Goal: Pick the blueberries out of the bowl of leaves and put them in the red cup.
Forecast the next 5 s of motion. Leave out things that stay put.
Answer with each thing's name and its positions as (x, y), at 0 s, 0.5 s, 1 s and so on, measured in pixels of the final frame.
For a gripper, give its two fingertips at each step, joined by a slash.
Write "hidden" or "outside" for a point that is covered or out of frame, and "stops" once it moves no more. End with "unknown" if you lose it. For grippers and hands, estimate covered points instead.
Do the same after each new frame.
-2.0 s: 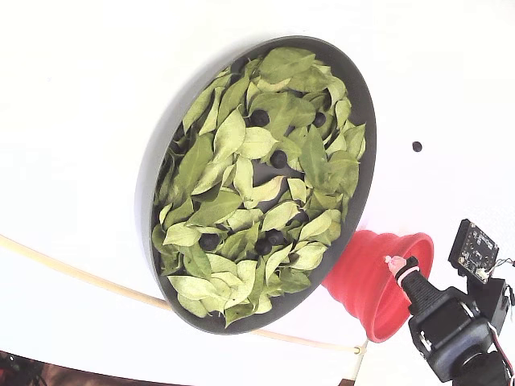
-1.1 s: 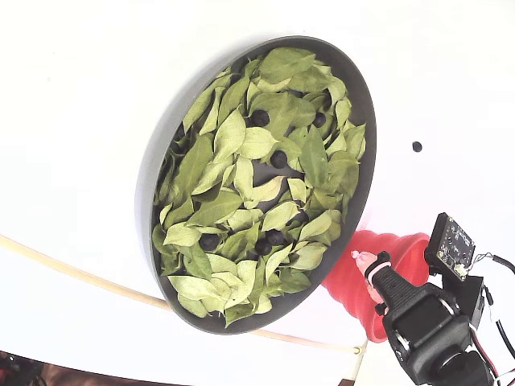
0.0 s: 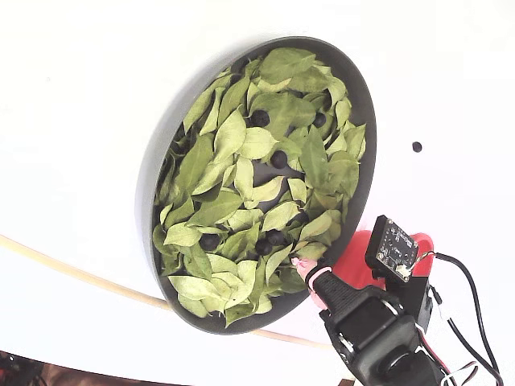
gripper: (311, 279)/(306, 271) (306, 267)/(301, 258) (300, 262)/(295, 253) (294, 254)/(289, 245) (289, 248)/(284, 238) (285, 244)/(280, 235) (278, 248)/(273, 238) (273, 250)/(267, 240) (278, 249)/(271, 238) (288, 244)/(281, 234) (282, 246)/(276, 238)

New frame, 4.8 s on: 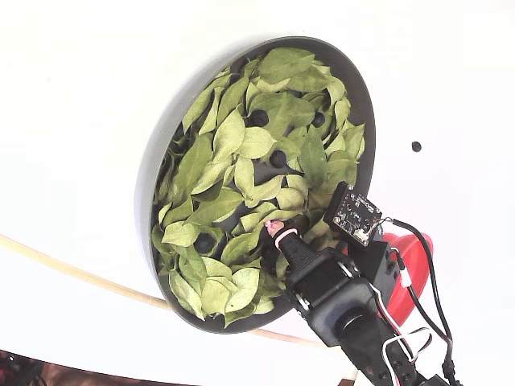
dark blueberry: (269, 254) (270, 254) (270, 253) (270, 253) (270, 253) (270, 253) (266, 260) (262, 266) (259, 271) stops
gripper: (285, 246)/(278, 237) (271, 253)/(266, 246) (261, 263)/(256, 255) (258, 267)/(252, 259) (252, 266)/(249, 262) (259, 263)/(256, 260) (269, 261)/(267, 258) (277, 252)/(275, 249) (305, 244)/(302, 241) (333, 242)/(331, 240) (367, 248)/(365, 246)

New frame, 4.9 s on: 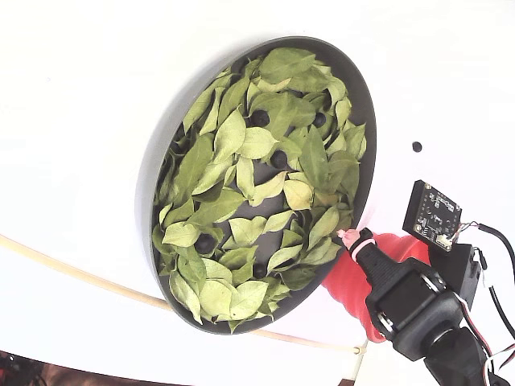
gripper: (359, 245)/(357, 242) (394, 263)/(392, 260) (405, 289)/(403, 287) (424, 301)/(422, 298) (430, 299)/(428, 296) (428, 296)/(421, 286) (424, 266)/(418, 255) (423, 237)/(416, 226) (398, 224)/(390, 213) (383, 215)/(374, 204) (376, 205)/(369, 196)

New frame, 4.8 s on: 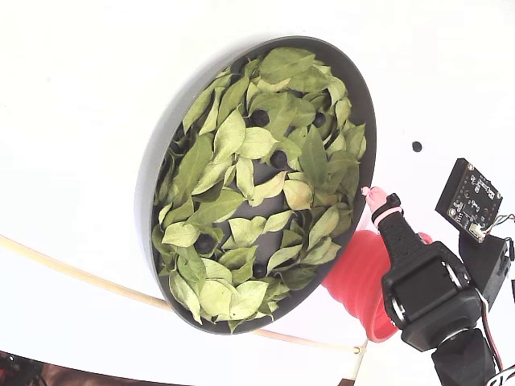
gripper: (387, 207)/(380, 198) (354, 206)/(347, 198) (328, 205)/(320, 197) (308, 202)/(300, 195) (305, 184)/(297, 176) (302, 169)/(294, 161) (300, 162)/(292, 154) (292, 168)/(283, 159) (282, 173)/(274, 166) (278, 175)/(274, 172) (275, 181)/(272, 179)

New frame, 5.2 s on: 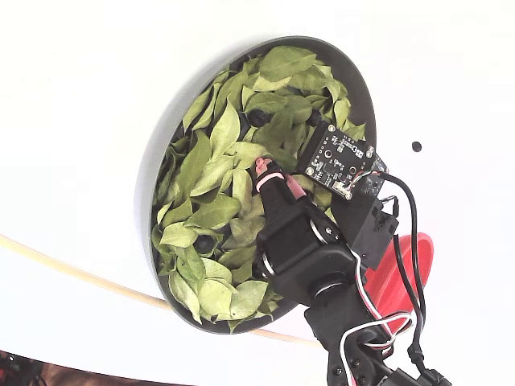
gripper: (282, 180)/(278, 177) (290, 178)/(287, 175) (322, 182)/(319, 178) (353, 197)/(350, 194) (380, 215)/(378, 213) (406, 237)/(404, 234) (416, 263)/(415, 260) (419, 288)/(418, 285) (422, 306)/(421, 303) (431, 302)/(427, 292) (428, 280)/(424, 271)

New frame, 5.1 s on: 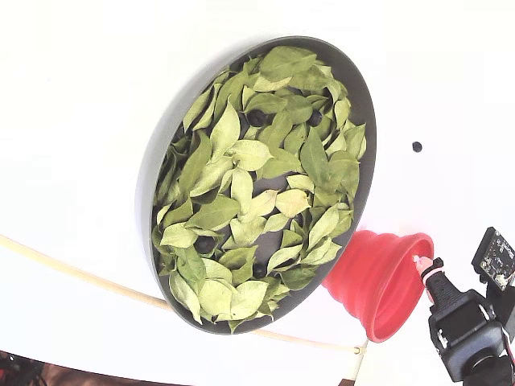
gripper: (427, 274)/(423, 266) (423, 245)/(419, 238) (426, 214)/(422, 207) (400, 195)/(395, 187) (367, 189)/(362, 181) (351, 179)/(345, 171) (346, 163)/(340, 156) (334, 145)/(329, 138) (334, 132)/(329, 123) (333, 127)/(328, 118) (329, 126)/(324, 117)

